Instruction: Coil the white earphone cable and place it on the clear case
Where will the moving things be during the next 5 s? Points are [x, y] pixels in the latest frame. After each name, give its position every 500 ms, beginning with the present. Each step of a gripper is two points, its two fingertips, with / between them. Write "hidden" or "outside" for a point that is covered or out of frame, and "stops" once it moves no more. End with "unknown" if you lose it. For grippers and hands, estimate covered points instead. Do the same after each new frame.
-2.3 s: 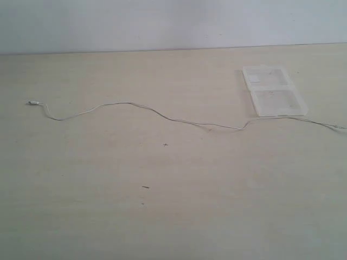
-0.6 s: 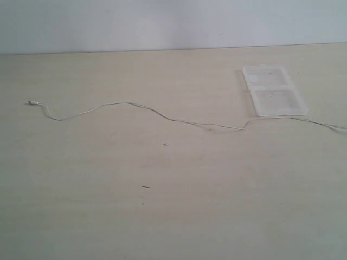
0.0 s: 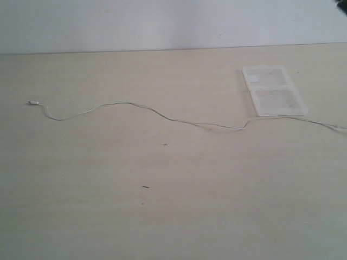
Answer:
white earphone cable: [196, 123] [196, 123] [196, 123] [196, 119] [196, 106] [195, 94] [218, 75] [256, 63] [247, 74] [223, 87] [221, 88]
robot's right gripper: [327, 5]/[328, 2] [250, 86]/[256, 69] [235, 127]/[238, 106] [227, 134]/[229, 115] [228, 129]/[229, 120] [225, 95]/[225, 95] outside outside outside outside outside

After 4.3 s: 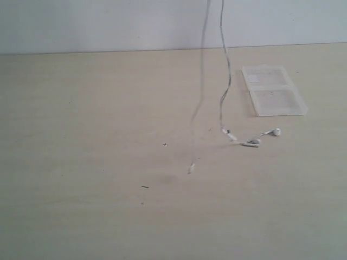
robot's left gripper: outside outside outside outside outside outside outside outside outside [141, 81]/[141, 81] [168, 85]/[177, 97]

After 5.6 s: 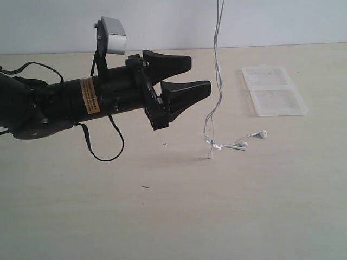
white earphone cable: [219, 86] [219, 86] [219, 86] [219, 86] [219, 86] [216, 86] [216, 86] [214, 85] [211, 84] [210, 79] [216, 69]
robot's left gripper: [193, 62]/[213, 88] [204, 66]/[224, 96] [214, 68]/[237, 96] [220, 66]/[242, 95] [220, 64]/[243, 92] [217, 69]/[230, 87] [218, 72]/[229, 88] [219, 74]/[226, 84] [216, 75]/[217, 76] [210, 71]/[210, 72] [215, 52]/[215, 53]

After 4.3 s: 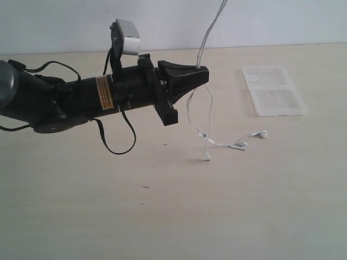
white earphone cable: [208, 82] [214, 72] [220, 63] [224, 71] [214, 76] [205, 70] [199, 71] [204, 73] [201, 76] stops
robot's left gripper: [209, 73]/[210, 74] [214, 56]/[214, 57] [216, 39]/[216, 39] [214, 32]/[215, 33] [207, 19]/[208, 20] [205, 8]/[205, 8] [198, 7]/[199, 8] [200, 21]/[201, 22] [200, 26]/[201, 26] [201, 18]/[201, 18] [203, 22]/[203, 22]
robot's right gripper: outside outside outside [301, 63]/[301, 63] [253, 110]/[253, 110] [228, 124]/[253, 108] [220, 119]/[260, 90] [198, 102]/[246, 70] [188, 87]/[243, 72] [166, 88]/[218, 68] [167, 87]/[219, 67]

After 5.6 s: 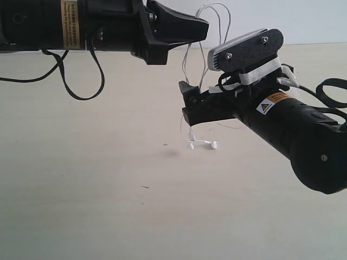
white earphone cable: [207, 80] [207, 81] [208, 81] [212, 80] [215, 77] [218, 79] [224, 81] [235, 84] [241, 94] [248, 79] [270, 41]
robot's left gripper: [209, 31]/[210, 31] [209, 34]/[210, 35] [209, 34]/[210, 35] [210, 34]/[211, 35] [212, 24]/[212, 25] [212, 23]/[213, 24] [204, 23]/[218, 36] [192, 36]/[213, 55] [176, 30]/[208, 63] outside/[179, 7] [166, 0]/[166, 1]
robot's right gripper: [183, 87]/[236, 65] [183, 92]/[235, 69] [184, 92]/[237, 71] [196, 94]/[231, 82] [199, 92]/[218, 84] [207, 91]/[208, 91] [208, 101]/[209, 100] [213, 92]/[214, 92] [212, 109]/[212, 108] [230, 88]/[231, 87] [275, 15]/[276, 15]

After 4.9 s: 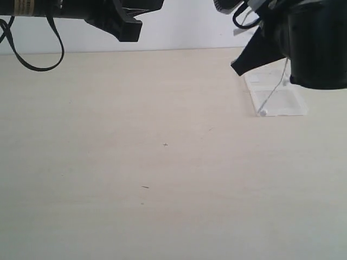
white earphone cable: [277, 46] [246, 29] [228, 50] [266, 57] [289, 58] [281, 62] [275, 79] [273, 92] [273, 93] [274, 90] [274, 87]
robot's left gripper: outside [165, 5]/[165, 5] outside [161, 9]/[161, 9] [125, 43]/[125, 43] [44, 183]/[44, 184] [17, 213]/[18, 214] [34, 212]/[34, 213] [34, 212]/[34, 213] [34, 212]/[34, 213] [36, 209]/[36, 210]
robot's right gripper: [276, 26]/[276, 25] outside [227, 34]/[228, 34] [257, 35]/[258, 34] [283, 46]/[283, 46] [278, 34]/[279, 34] [269, 68]/[270, 68] [266, 84]/[266, 84] [257, 87]/[278, 82] [258, 78]/[287, 71] [269, 60]/[299, 52]

